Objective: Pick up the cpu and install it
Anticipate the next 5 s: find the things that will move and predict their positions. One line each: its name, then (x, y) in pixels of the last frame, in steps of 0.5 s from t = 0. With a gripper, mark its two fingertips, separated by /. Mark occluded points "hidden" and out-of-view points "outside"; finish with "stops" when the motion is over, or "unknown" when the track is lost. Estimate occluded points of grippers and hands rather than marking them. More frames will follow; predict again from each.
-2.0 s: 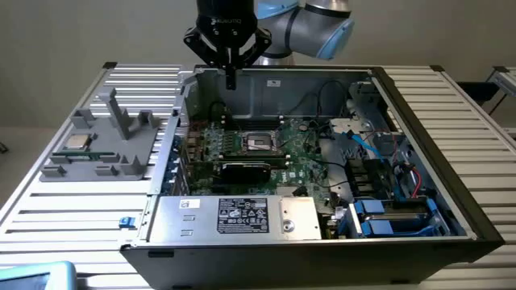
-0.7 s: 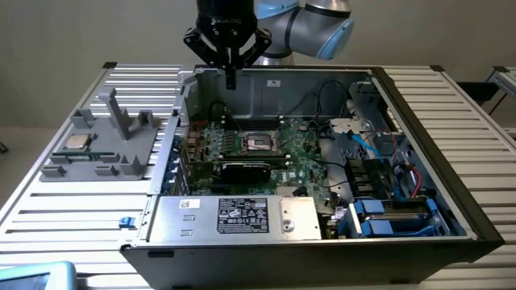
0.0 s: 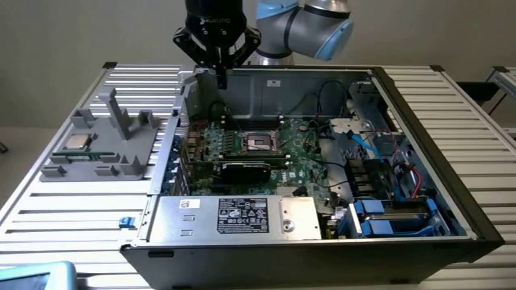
gripper: (224, 87)/(223, 87) (211, 86)/(210, 86) (198, 85)/(197, 85) (185, 85)/(183, 85) (171, 85)/(170, 85) (158, 85)/(157, 85) (144, 85)/(143, 85) (131, 85)/(130, 85) (117, 85)/(116, 85) (104, 84)/(103, 84) (99, 81)/(98, 81)

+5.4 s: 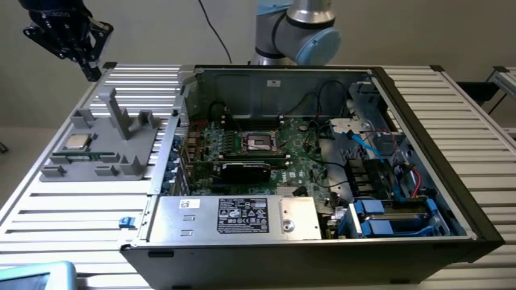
gripper: (96, 79)/(95, 79) (85, 77)/(84, 77) (74, 77)/(73, 77) (62, 77)/(61, 77) (51, 77)/(50, 77) (41, 76)/(40, 76) (41, 74)/(40, 74) stops

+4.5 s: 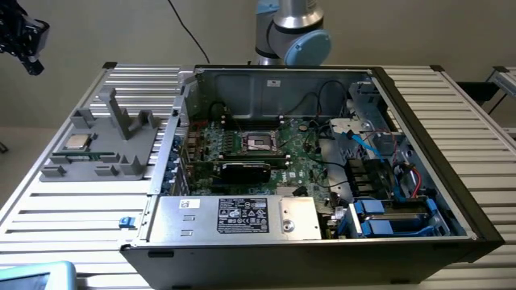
gripper: (38, 72)/(37, 72) (38, 72)/(37, 72) (38, 72)/(37, 72) (38, 72)/(36, 72) (43, 72)/(31, 72) (49, 71)/(24, 70) (50, 72)/(20, 71) (49, 75)/(17, 74) (51, 79)/(20, 78) (54, 81)/(24, 80) (55, 84)/(24, 83)

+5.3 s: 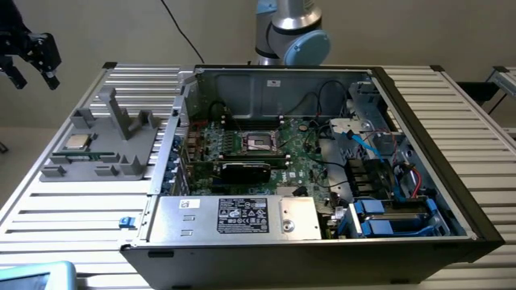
gripper: (54, 86)/(24, 85) (54, 90)/(24, 90) (58, 93)/(24, 93) (60, 96)/(27, 97) (63, 100)/(29, 100) (65, 103)/(32, 104) (66, 108)/(33, 109) (69, 112)/(36, 113) (71, 115)/(39, 116) (74, 119)/(42, 119) (76, 122)/(45, 123)

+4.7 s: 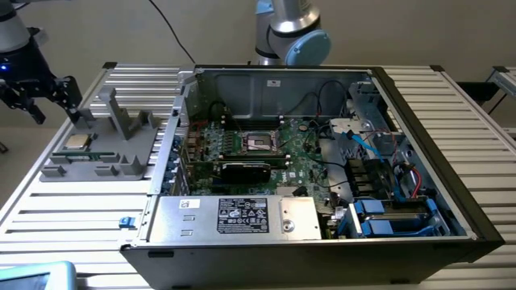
gripper: (75, 120)/(43, 121) (77, 124)/(46, 125) (79, 127)/(48, 128) (79, 127)/(49, 128) (81, 130)/(51, 131) (84, 133)/(54, 134) (86, 135)/(56, 136) stops

